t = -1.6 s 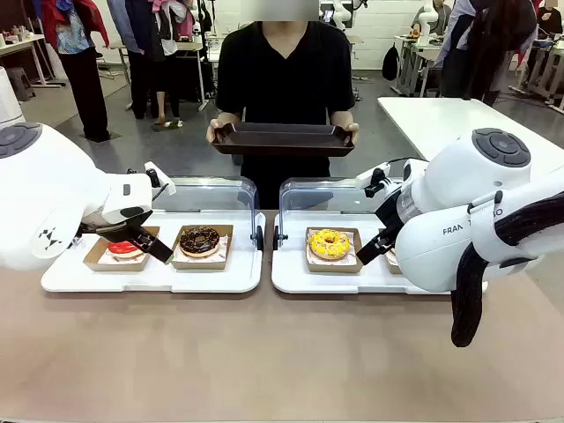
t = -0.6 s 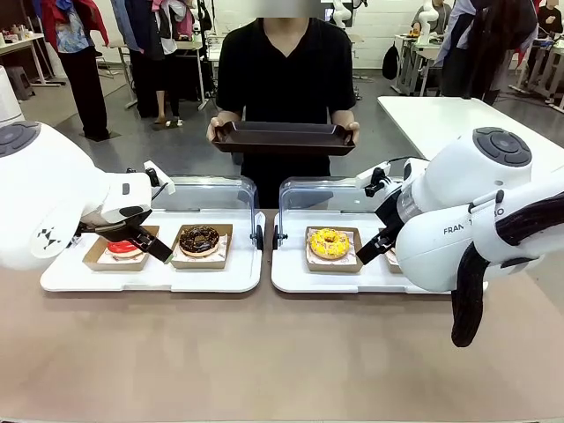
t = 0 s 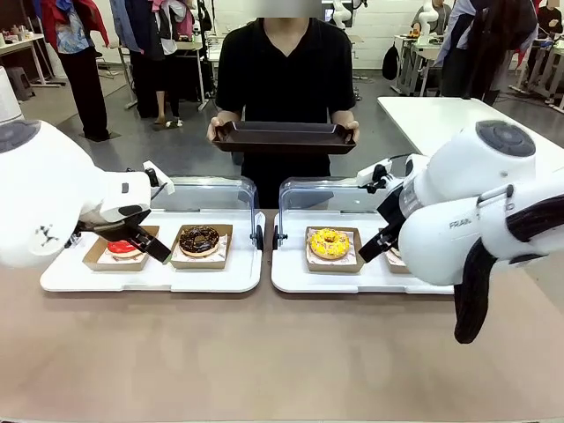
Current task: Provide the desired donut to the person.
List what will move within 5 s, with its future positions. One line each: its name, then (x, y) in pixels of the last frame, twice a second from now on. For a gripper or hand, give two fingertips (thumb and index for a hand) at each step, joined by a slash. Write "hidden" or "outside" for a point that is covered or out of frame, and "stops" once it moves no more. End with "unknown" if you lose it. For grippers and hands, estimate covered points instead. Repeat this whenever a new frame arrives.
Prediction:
hand on the left: (218, 123)/(217, 139) (218, 122)/(217, 139) (218, 122)/(217, 139) (217, 122)/(216, 139) (217, 122)/(216, 139) (218, 123)/(217, 140) (218, 124)/(217, 140) (218, 125)/(217, 141) (211, 97)/(206, 107) (205, 80)/(197, 87) (202, 106)/(193, 127)
robot's left gripper: (168, 262)/(140, 242) (122, 239)/(92, 216) (93, 220)/(62, 196) (101, 217)/(73, 199) (59, 160)/(72, 161) outside/(6, 164) outside outside outside stops
robot's right gripper: (393, 239)/(363, 259) (442, 231)/(408, 256) (476, 224)/(438, 250) (461, 223)/(439, 240) (501, 192)/(543, 187) (553, 205)/outside outside outside outside outside outside

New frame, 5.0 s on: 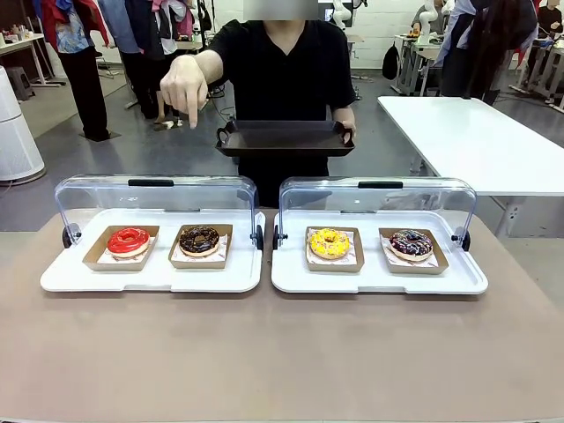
hand on the left: (202, 106)/(193, 127) (203, 126)/(196, 150) (203, 142)/(199, 170) (199, 144)/(196, 171) (196, 145)/(192, 173) (198, 146)/(195, 174) (202, 146)/(199, 175) stops
robot's left gripper: outside outside outside outside (77, 212)/(95, 185) (140, 253)/(159, 226) (141, 257)/(161, 230) (141, 258)/(161, 231) (159, 271)/(178, 244) (167, 276)/(180, 250) (168, 278)/(179, 252)

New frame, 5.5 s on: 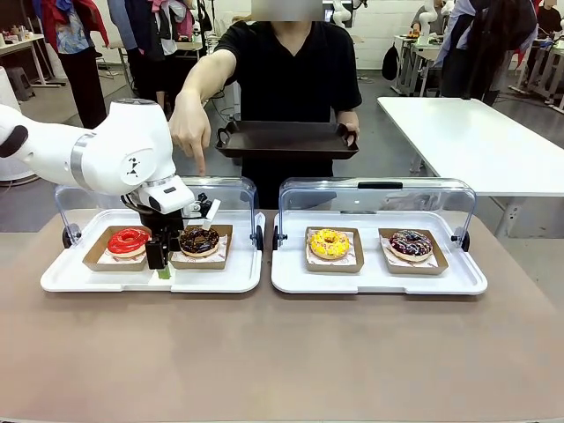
chocolate donut in a paper box: (201, 246) (201, 246) (202, 246) (202, 247) (201, 249) (200, 251) (180, 247) (147, 205) (130, 165) (130, 154) (130, 153)
dark serving tray with handles: (286, 140) (286, 140) (286, 140) (286, 140) (286, 140) (286, 139) (286, 139) (287, 140) (286, 141) (281, 140) (274, 146)
hand on the left: (206, 146)/(203, 174) (206, 147)/(203, 175) (206, 147)/(203, 175) (206, 147)/(204, 175) (205, 147)/(203, 175) (204, 146)/(202, 175) (203, 144)/(201, 171) (206, 127)/(204, 149) (211, 122)/(209, 140) (216, 125)/(210, 140) (209, 130)/(199, 144)
robot's left gripper: (166, 279)/(177, 253) (169, 281)/(179, 256) (170, 282)/(180, 258) (176, 275)/(180, 266) (178, 273)/(179, 270) (178, 271)/(178, 270) (156, 265)/(157, 265) (101, 226)/(101, 226) (87, 167)/(87, 167) stops

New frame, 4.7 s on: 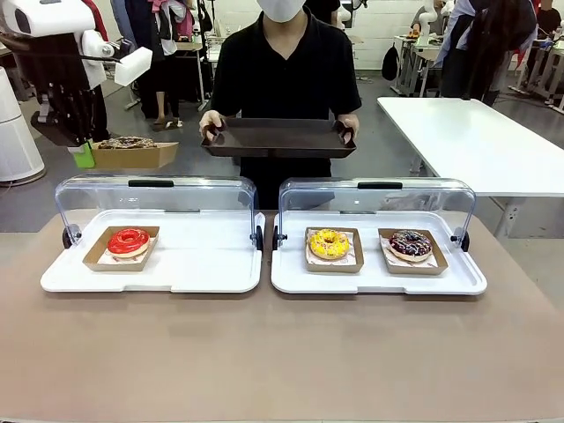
chocolate donut in a paper box: (130, 153) (130, 153) (130, 153) (144, 122) (183, 103) (209, 121) (215, 136) (215, 145) (212, 150) (209, 150) (205, 151)
dark serving tray with handles: (279, 138) (272, 150) (266, 156) (266, 155) (268, 155) (269, 155) (268, 155) (268, 155) (267, 155) (265, 154) (262, 155)
hand on the left: (219, 124)/(210, 138) (202, 133)/(192, 148) (193, 137)/(182, 153) (191, 136)/(182, 152) (192, 135)/(183, 151) (192, 135)/(183, 151) (192, 135)/(183, 152) (192, 136)/(183, 152) (192, 136)/(183, 152) (189, 135)/(180, 152) (186, 133)/(176, 149)
hand on the right: (344, 122)/(347, 138) (348, 130)/(350, 152) (348, 134)/(350, 158) (347, 133)/(350, 157) (349, 133)/(352, 156) (351, 134)/(353, 157) (351, 135)/(353, 157) (351, 135)/(353, 158) (350, 135)/(352, 158) (347, 134)/(349, 157) (344, 133)/(346, 155)
robot's left gripper: (89, 167)/(89, 166) (89, 167)/(89, 166) (89, 167)/(89, 166) (96, 143)/(96, 143) (151, 101)/(151, 101) (180, 127)/(180, 126) (191, 148)/(191, 147) (187, 156)/(193, 148) (186, 157)/(195, 144) (184, 157)/(196, 139) (183, 149)/(195, 130)

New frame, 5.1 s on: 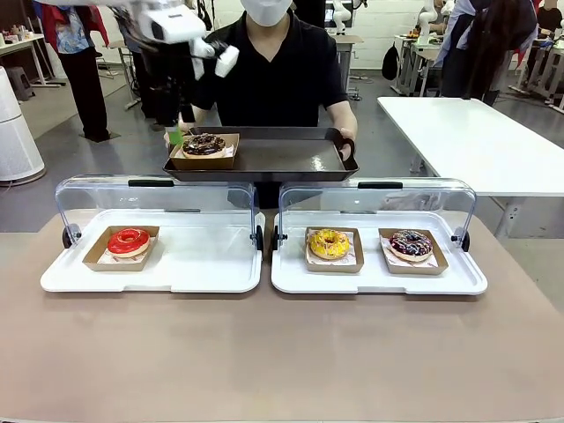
chocolate donut in a paper box: (204, 151) (206, 144) (222, 133) (232, 136) (232, 138) (233, 138) (228, 138) (228, 138) (226, 138) (224, 139) (218, 139)
dark serving tray with handles: (261, 155) (263, 149) (272, 137) (278, 140) (277, 143) (278, 142) (272, 141) (271, 141) (269, 140) (266, 141) (261, 141)
hand on the left: (185, 132)/(175, 148) (179, 129)/(175, 144) (191, 122)/(190, 136) (206, 126)/(206, 140) (208, 129)/(208, 142) (209, 130)/(207, 142) (205, 130)/(205, 142) (205, 130)/(205, 143) (204, 130)/(204, 143) (202, 130)/(203, 143) (195, 130)/(198, 143)
hand on the right: (343, 133)/(345, 155) (340, 128)/(345, 149) (341, 121)/(346, 139) (340, 124)/(344, 141) (337, 127)/(343, 143) (338, 126)/(343, 143) (341, 125)/(342, 149) (379, 70)/(399, 67) (419, 111)/(432, 126) (434, 141)/(441, 168) (424, 140)/(435, 168)
robot's left gripper: (175, 142)/(188, 122) (49, 168)/(71, 139) (9, 183)/(26, 157) outside/(21, 159) (15, 156)/(40, 133) stops

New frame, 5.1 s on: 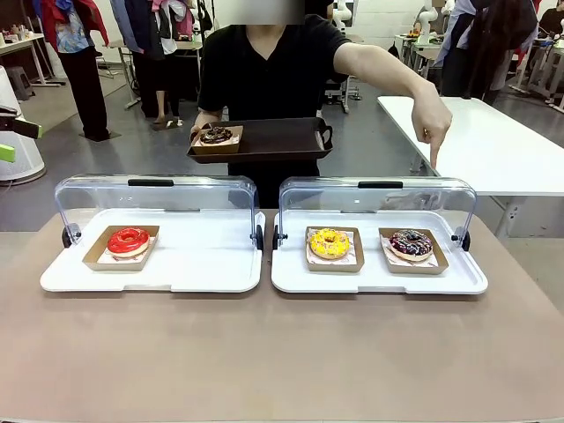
chocolate donut in a paper box: (217, 139) (216, 141) (222, 139) (227, 139) stops
dark serving tray with handles: (260, 141) (259, 142) (265, 141) (271, 142) stops
hand on the left: (194, 130)/(196, 143) (194, 131)/(196, 144) (200, 130)/(201, 143) (206, 129)/(206, 143) stops
robot's right gripper: outside outside (485, 131)/(515, 153) (450, 181)/(473, 211) (450, 198)/(474, 227) (449, 195)/(472, 225) (429, 228)/(444, 261) (415, 251)/(423, 283) (407, 251)/(417, 281) (406, 254)/(415, 284) (393, 258)/(398, 286)

